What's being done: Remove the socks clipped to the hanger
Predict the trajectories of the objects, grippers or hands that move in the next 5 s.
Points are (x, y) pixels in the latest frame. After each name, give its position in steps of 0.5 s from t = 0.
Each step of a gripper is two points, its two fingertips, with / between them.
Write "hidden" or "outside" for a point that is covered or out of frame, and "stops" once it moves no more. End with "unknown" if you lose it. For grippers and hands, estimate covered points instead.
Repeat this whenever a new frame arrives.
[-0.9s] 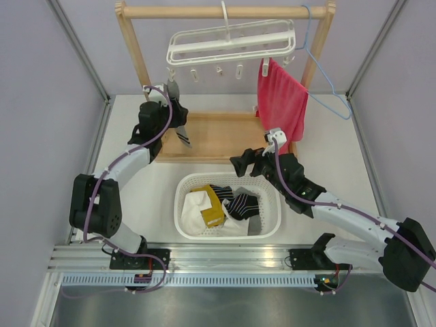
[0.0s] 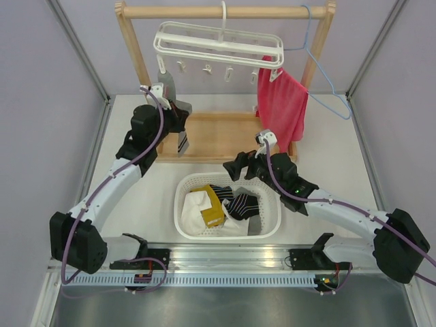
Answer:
grey sock with black stripes: (176, 112) (181, 125) (182, 129) (184, 130) (186, 129) (189, 128) (193, 129) (195, 132) (195, 134) (194, 136) (196, 153)
white plastic clip hanger: (219, 46) (226, 46) (223, 48) (225, 48) (224, 48) (226, 48) (226, 48) (224, 48) (226, 48) stops
robot's left gripper: (187, 112)/(187, 112) (188, 126)/(188, 126) (191, 129)/(191, 129) (196, 132)/(196, 132) (197, 133)/(197, 133) (195, 133)/(199, 133) (181, 131)/(201, 130) (156, 95)/(182, 93) (157, 92)/(185, 91) (163, 82)/(190, 83) (175, 78)/(181, 78)
robot's right gripper: (224, 164)/(243, 156) (210, 160)/(229, 149) (190, 162)/(209, 150) (181, 162)/(201, 150) (183, 157)/(191, 151) (188, 152)/(188, 152) (197, 154)/(197, 154) (197, 157)/(197, 157) (196, 159)/(196, 159) stops

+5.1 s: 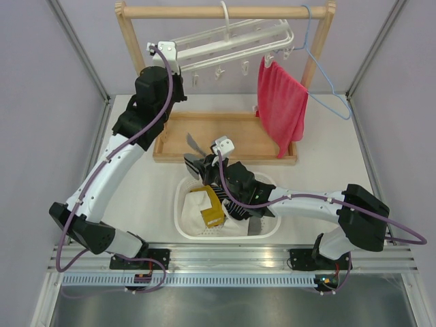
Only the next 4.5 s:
grey sock with black stripes: (197, 159) (198, 168) (222, 167) (245, 175) (250, 194) (249, 206) (252, 208) stops
robot's left gripper: (179, 79)/(180, 79) (167, 79)/(195, 81) (157, 108)/(185, 110) (150, 137)/(177, 140) (158, 140)/(183, 145) (159, 141)/(185, 145) (159, 141)/(184, 145) (159, 141)/(185, 145) (152, 141)/(178, 144) (149, 142)/(175, 145)
robot's right gripper: (195, 161)/(195, 161) (196, 162)/(196, 162) (213, 158)/(213, 158) (248, 165)/(248, 165) (250, 189)/(250, 189) (237, 204)/(259, 194) (240, 193)/(263, 185) (275, 149)/(299, 150) (300, 141)/(323, 146) (301, 141)/(323, 146)

